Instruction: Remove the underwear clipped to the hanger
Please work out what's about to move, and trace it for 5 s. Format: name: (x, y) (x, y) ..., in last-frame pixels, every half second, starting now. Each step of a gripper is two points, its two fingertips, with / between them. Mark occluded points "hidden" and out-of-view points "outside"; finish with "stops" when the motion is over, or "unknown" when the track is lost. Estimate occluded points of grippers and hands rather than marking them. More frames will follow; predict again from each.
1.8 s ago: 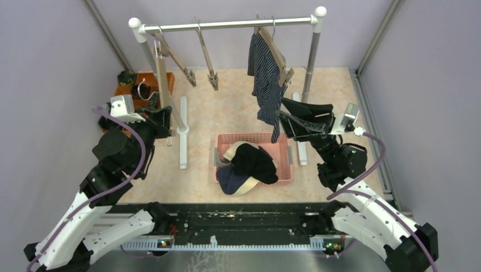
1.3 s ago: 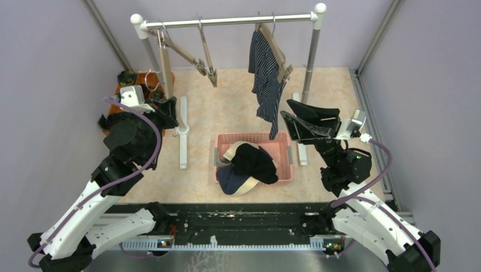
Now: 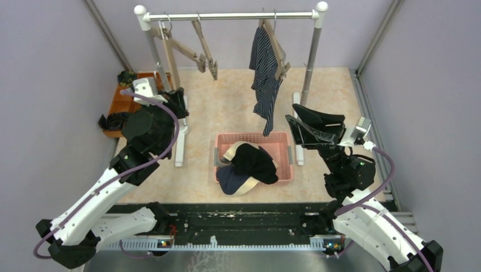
navy striped underwear: (266, 77) (265, 82) (264, 82) (267, 77) (265, 76) (261, 77) (261, 89) (260, 84) (262, 86) (260, 86) (253, 107)
wooden clip hanger: (275, 47) (272, 50) (270, 52) (273, 49) (271, 49) (267, 50) (266, 53) (267, 49) (268, 52) (265, 55) (260, 63)
wooden clip hanger: (174, 71) (196, 73) (187, 60) (187, 45) (188, 43) (189, 45) (189, 46) (189, 45) (185, 49) (181, 56) (178, 53)
wooden clip hanger: (181, 48) (220, 52) (223, 47) (223, 50) (222, 51) (221, 52) (220, 52) (223, 51) (220, 54) (216, 59) (215, 69)
wooden clip hanger: (205, 47) (231, 51) (229, 49) (230, 51) (229, 52) (227, 54) (228, 55) (231, 53) (229, 58) (226, 63) (222, 70)
white clothes rack: (231, 84) (227, 85) (225, 85) (226, 87) (224, 88) (221, 89) (221, 89) (223, 88) (221, 90) (215, 94) (214, 98)
robot's left gripper: (182, 89)/(182, 89) (206, 90)/(206, 90) (187, 79)/(187, 79) (189, 62)/(189, 62) (193, 55)/(193, 55) (192, 60)/(192, 60) (190, 59)/(190, 59) (189, 60)/(196, 59) (179, 72)/(198, 69) (168, 85)/(187, 82) (167, 90)/(189, 88)
robot's right gripper: (288, 112)/(294, 103) (289, 112)/(295, 103) (287, 112)/(293, 104) (302, 123)/(307, 113) (304, 126)/(310, 116) (308, 129)/(314, 119) (309, 129)/(316, 119) (308, 128)/(314, 118) (299, 125)/(305, 116) (284, 117)/(291, 109) (277, 118)/(284, 111)

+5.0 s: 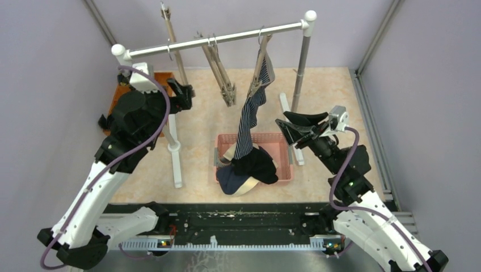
navy striped underwear: (253, 108) (259, 89) (255, 96) (255, 92) (257, 89) (257, 88) (257, 89) (257, 88) (257, 88) (257, 86) (256, 91)
wooden clip hanger: (177, 53) (198, 59) (189, 59) (186, 63) stops
navy underwear with cream waistband: (237, 180) (237, 180) (237, 180) (237, 180) (237, 180) (237, 180) (235, 180) (235, 175) (243, 167) (247, 166) (248, 167)
robot's left gripper: (168, 89)/(191, 87) (180, 83)/(204, 86) (167, 77)/(192, 81) (159, 95)/(182, 101) (173, 114)/(193, 123) (173, 123)/(193, 133) (174, 127)/(193, 136) (175, 126)/(194, 135) (175, 126)/(195, 134) (179, 125)/(198, 134) (191, 131)/(206, 146)
robot's right gripper: (277, 118)/(285, 111) (273, 116)/(280, 111) (266, 121)/(273, 115) (249, 161)/(253, 155) (240, 193)/(243, 188) (236, 187)/(242, 178) (230, 186)/(236, 176) (231, 177)/(232, 176) (251, 153)/(252, 153) (252, 162)/(262, 156) (262, 150)/(276, 144)

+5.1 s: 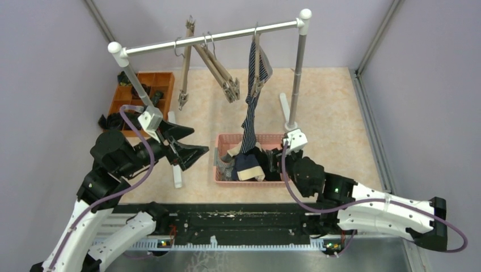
wooden clip hanger: (186, 63) (186, 63) (186, 63) (186, 63) (185, 61) (183, 57) (182, 56) (172, 60) (148, 61) (143, 65) (146, 69)
wooden clip hanger: (213, 68) (213, 68) (213, 68) (213, 68) (210, 66) (205, 63) (206, 63) (199, 66) (169, 69) (157, 69) (163, 69)
wooden clip hanger: (222, 68) (222, 68) (222, 68) (222, 68) (219, 67) (213, 64) (214, 64) (206, 67) (176, 72) (164, 73) (172, 72)
robot's left gripper: (195, 131)/(208, 147) (206, 150)/(214, 168) (227, 138)/(227, 139) (219, 142)/(219, 142) (187, 127)/(188, 129) (158, 120)/(164, 123) (148, 124)/(154, 126) (149, 124)/(155, 126) (145, 124)/(153, 126) (154, 127)/(163, 131) (163, 132)/(170, 137)
robot's right gripper: (267, 149)/(281, 144) (266, 126)/(279, 122) (272, 117)/(286, 114) (275, 86)/(290, 82) (235, 64)/(236, 64) (215, 40)/(216, 39) (214, 54)/(215, 54) (201, 44)/(202, 44) (160, 67)/(161, 66) (159, 71)/(160, 70) (192, 57)/(193, 56)

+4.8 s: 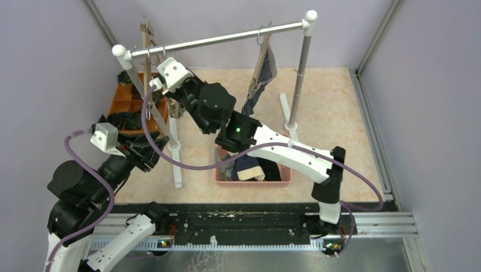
navy striped underwear: (259, 85) (252, 89) (247, 95) (252, 97) (244, 92) (249, 94) (249, 94) (252, 87) (261, 71) (264, 59) (259, 67)
wooden clip hanger: (259, 62) (256, 60) (253, 59) (256, 59) (252, 59) (254, 56) (254, 54) (256, 50) (261, 44) (257, 39) (251, 44)
wooden clip hanger: (161, 69) (165, 70) (167, 72) (170, 73) (168, 73) stops
wooden clip hanger: (168, 72) (175, 72) (180, 72) (184, 73) (179, 73) (177, 73) (177, 73) (178, 73) (178, 73) (176, 73) (173, 73)
robot's left gripper: (161, 131)/(169, 136) (163, 131)/(171, 136) (189, 119)/(201, 129) (208, 99)/(212, 114) (228, 63)/(232, 76) (249, 62)/(263, 70) (241, 58)/(258, 65) (249, 62)/(260, 66) (257, 64)/(257, 64) (252, 63)/(252, 63) (247, 66)/(247, 66)
robot's right gripper: (173, 68)/(174, 67) (216, 45)/(217, 44) (233, 60)/(233, 60) (283, 73)/(284, 73) (292, 82)/(293, 82) (292, 87)/(293, 87) (295, 89)/(296, 89) (293, 92)/(294, 92) (293, 95)/(294, 94) stops

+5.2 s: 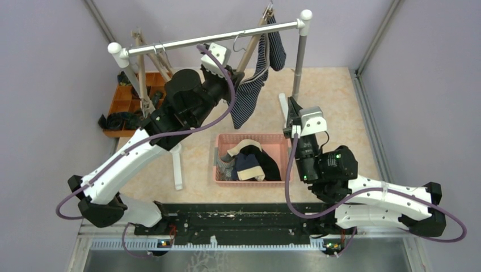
navy striped underwear: (256, 75) (245, 105) (236, 128) (229, 146) (225, 153) (226, 156) (239, 169) (238, 163) (237, 163) (229, 170) (182, 194)
wooden clip hanger: (250, 49) (250, 73) (240, 96) (223, 119) (223, 129) (226, 135) (238, 148) (235, 144) (231, 143) (228, 145) (228, 139)
robot's left gripper: (242, 72)/(243, 73) (238, 94)/(238, 94) (218, 115)/(219, 115) (200, 137)/(201, 137) (201, 145)/(201, 145) (196, 151)/(196, 152) (208, 161)/(208, 161) (205, 158)/(205, 159) stops
robot's right gripper: (290, 96)/(291, 96) (287, 97)/(287, 96) (295, 80)/(302, 78) (263, 76)/(276, 67) (250, 94)/(269, 63) (273, 145)/(277, 105) (260, 146)/(260, 112) (260, 140)/(260, 117) (260, 136)/(260, 122) (259, 135)/(259, 132) (257, 139)/(260, 117)

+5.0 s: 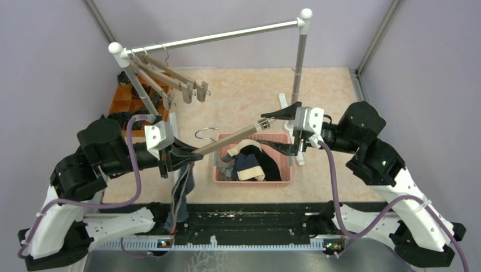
navy striped underwear: (180, 195) (215, 180) (220, 177) (242, 171) (235, 174) (240, 174) (243, 167) (247, 165) (247, 169) (246, 178) (246, 188)
wooden clip hanger: (228, 139) (236, 127) (244, 118) (252, 117) (257, 121) (259, 124) (260, 124) (264, 123) (265, 121) (265, 119) (264, 117)
robot's left gripper: (203, 154)/(204, 155) (205, 148)/(205, 149) (228, 138)/(229, 139) (233, 136)/(233, 136) (237, 143)/(237, 144) (238, 143)/(238, 143) (234, 126)/(240, 147) (233, 127)/(238, 144) (235, 137)/(235, 137) (237, 125)/(242, 145) (241, 122)/(245, 143)
robot's right gripper: (257, 139)/(261, 116) (269, 116)/(278, 104) (254, 119)/(258, 110) (255, 124)/(257, 116) (255, 128)/(259, 107) (255, 121)/(256, 118) (263, 118)/(263, 115) (265, 116)/(265, 113) (268, 115)/(269, 112) (270, 111)/(271, 108) (262, 111)/(263, 108)

